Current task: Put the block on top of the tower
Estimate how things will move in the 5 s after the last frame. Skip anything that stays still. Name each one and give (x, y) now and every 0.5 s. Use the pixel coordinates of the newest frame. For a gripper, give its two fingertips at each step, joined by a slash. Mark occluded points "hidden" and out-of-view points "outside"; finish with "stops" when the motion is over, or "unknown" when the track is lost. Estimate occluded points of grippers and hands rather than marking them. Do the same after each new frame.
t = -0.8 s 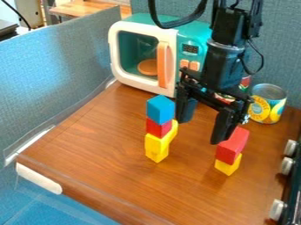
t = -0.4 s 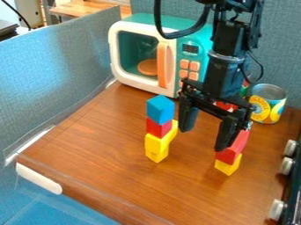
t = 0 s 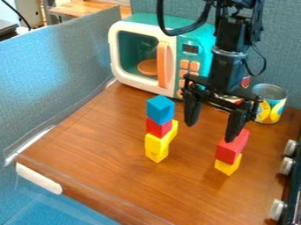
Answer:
red rectangular block: (232, 145) (231, 144) (230, 144) (230, 143) (227, 143) (222, 140) (214, 118) (191, 89) (151, 92) (152, 93) (161, 89)
black robot gripper: (190, 125)/(229, 141) (195, 131)/(233, 145) (200, 137)/(237, 148) (204, 139)/(241, 150) (207, 142)/(240, 152) (208, 145)/(233, 154) (200, 124)/(227, 133) (176, 95)/(204, 104) (137, 99)/(164, 105) (139, 100)/(165, 106) (149, 97)/(174, 102)

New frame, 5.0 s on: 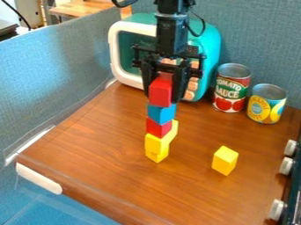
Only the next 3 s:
red rectangular block: (161, 89) (159, 88) (156, 90) (158, 93) (161, 96) stops
black robot gripper: (149, 97)/(174, 102) (146, 95)/(172, 100) (143, 97)/(169, 102) (140, 96)/(171, 103) (141, 93)/(177, 101) (145, 74)/(181, 83) (159, 59)/(198, 73)

